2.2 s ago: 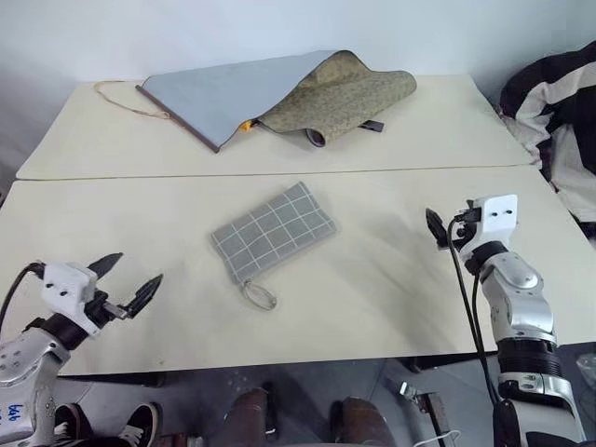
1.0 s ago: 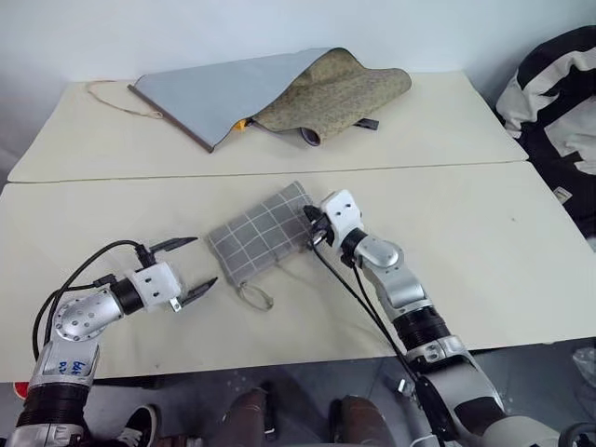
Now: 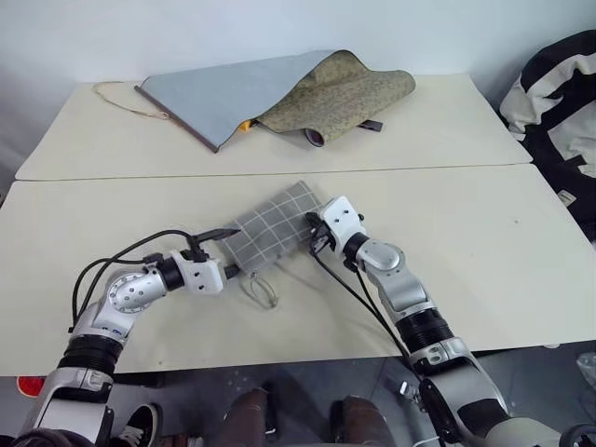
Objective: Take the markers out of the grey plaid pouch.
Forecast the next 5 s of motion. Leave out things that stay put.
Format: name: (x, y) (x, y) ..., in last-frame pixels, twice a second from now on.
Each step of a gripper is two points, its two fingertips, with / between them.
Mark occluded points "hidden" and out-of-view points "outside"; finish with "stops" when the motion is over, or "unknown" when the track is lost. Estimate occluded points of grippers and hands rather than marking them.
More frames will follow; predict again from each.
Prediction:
grey plaid pouch: (276, 227) (279, 223) (286, 220) (295, 220) (296, 226) (290, 233) (287, 232) (289, 232) (295, 235) (306, 242) (310, 243)
left gripper: (241, 230)/(253, 264) (249, 241)/(251, 255) (256, 242)/(253, 250) (265, 242)/(261, 249) (263, 248)/(259, 256) (247, 252)/(245, 260) (240, 246)/(237, 254) (244, 245)/(241, 254) (256, 244)/(253, 252) (274, 247)/(270, 256) (275, 249)/(272, 257)
right gripper: (304, 215)/(312, 212) (301, 219)/(312, 209) (286, 246)/(302, 229) (272, 279)/(285, 266) (301, 261)/(306, 256) (345, 242)/(349, 236) (354, 238)/(360, 228) (335, 234)/(342, 221) (299, 245)/(305, 239) (296, 249)/(309, 234) (297, 249)/(312, 232)

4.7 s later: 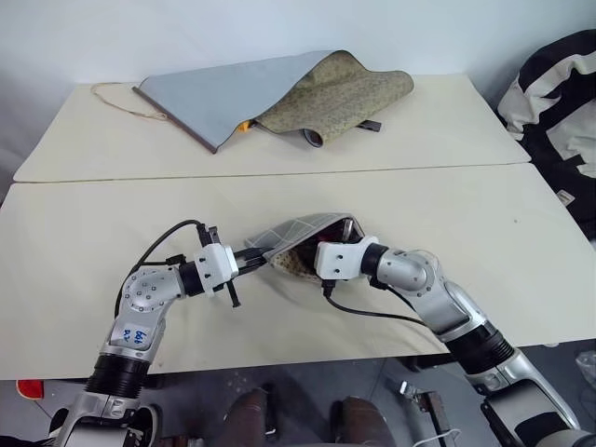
grey plaid pouch: (307, 244) (312, 242) (319, 247) (328, 245) (323, 235) (319, 236) (314, 239) (314, 237) (316, 232) stops
black marker with red cap: (328, 238) (328, 238) hidden (313, 250) (307, 239) (315, 241) (323, 250) (324, 235) (331, 215) (412, 219) (443, 244)
green highlighter: hidden hidden hidden hidden (296, 233) (307, 233) (317, 234) (316, 234) (313, 229) stops
left gripper: (274, 249)/(270, 257) (277, 249)/(273, 257) (283, 250)/(280, 261) (274, 246)/(276, 253) (268, 242)/(270, 248) (266, 238)/(268, 245) (266, 237)/(268, 244) (265, 235)/(268, 242) (263, 229)/(267, 235) stops
right gripper: (295, 250)/(314, 229) (298, 248)/(310, 235) (293, 250)/(304, 237) (294, 251)/(300, 242) (287, 244)/(294, 227) (295, 245)/(302, 229) (301, 251)/(308, 238) (306, 235)/(314, 221) (318, 211)/(326, 195) (401, 208)/(409, 196) (422, 231)/(433, 225)

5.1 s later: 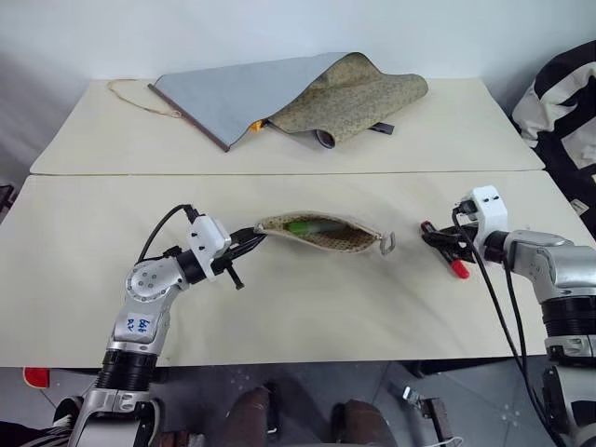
grey plaid pouch: (319, 231) (319, 231) (323, 229) (329, 227) (332, 226) (322, 230) (326, 237) (319, 237) (324, 253) (324, 250) (338, 255)
green highlighter: (316, 226) (316, 225) hidden hidden hidden hidden hidden hidden hidden hidden (325, 245)
left gripper: (264, 228)/(267, 234) (264, 229)/(267, 235) (271, 230)/(275, 236) (280, 231)/(284, 238) (286, 234)/(290, 241) (286, 236)/(289, 244) (279, 239)/(283, 245) (277, 244)/(280, 250) (283, 261)/(286, 265) (285, 260)/(288, 265) (290, 254)/(292, 259)
right gripper: (421, 237)/(432, 231) (410, 210)/(436, 197) (370, 205)/(391, 184) (331, 220)/(346, 201) (297, 234)/(308, 217) (287, 241)/(304, 219) (296, 238)/(308, 223) (293, 243)/(304, 230) (299, 260)/(305, 246) (297, 261)/(308, 241) (314, 248)/(319, 234)

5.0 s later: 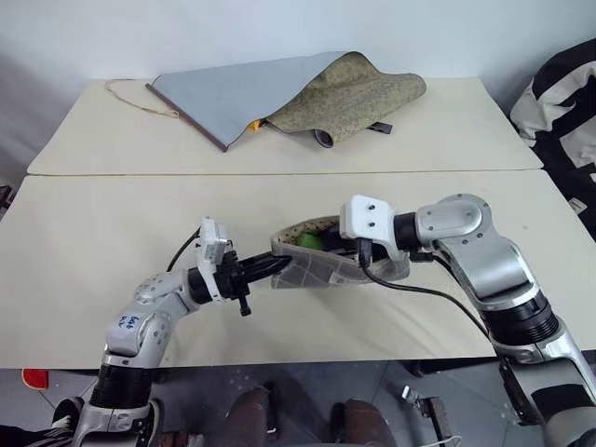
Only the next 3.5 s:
grey plaid pouch: (338, 255) (339, 264) (325, 241) (309, 232) (294, 223) (276, 217) (215, 191) (202, 195)
green highlighter: (325, 245) (320, 243) (316, 204) (348, 224) (380, 244) (403, 258) stops
left gripper: (290, 254)/(292, 259) (290, 253)/(293, 257) (286, 253)/(290, 257) (268, 245)/(272, 249) (250, 237)/(254, 241) (232, 227)/(237, 230) (183, 210)/(187, 213) (155, 235)/(183, 233)
right gripper: (314, 248)/(319, 234) (310, 242)/(316, 226) (303, 209)/(315, 188) (331, 223)/(349, 202) (359, 236)/(382, 216) (363, 214)/(388, 194) (350, 212)/(375, 189) (350, 218)/(374, 193)

